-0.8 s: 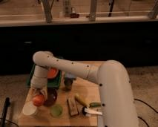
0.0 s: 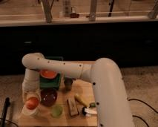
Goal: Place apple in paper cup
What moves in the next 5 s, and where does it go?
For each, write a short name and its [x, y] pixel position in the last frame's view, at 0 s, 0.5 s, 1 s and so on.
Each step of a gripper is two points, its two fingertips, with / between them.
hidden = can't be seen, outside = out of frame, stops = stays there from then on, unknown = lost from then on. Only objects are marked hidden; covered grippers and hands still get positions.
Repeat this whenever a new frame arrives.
red apple: [32, 103] [30, 103] [26, 103] [27, 105] [31, 108] stops
robot's right gripper: [28, 104]/[27, 104] [27, 105]/[21, 105] [33, 104]/[12, 105] [35, 102]/[10, 103] [35, 100]/[10, 102] [35, 99]/[11, 101] stops

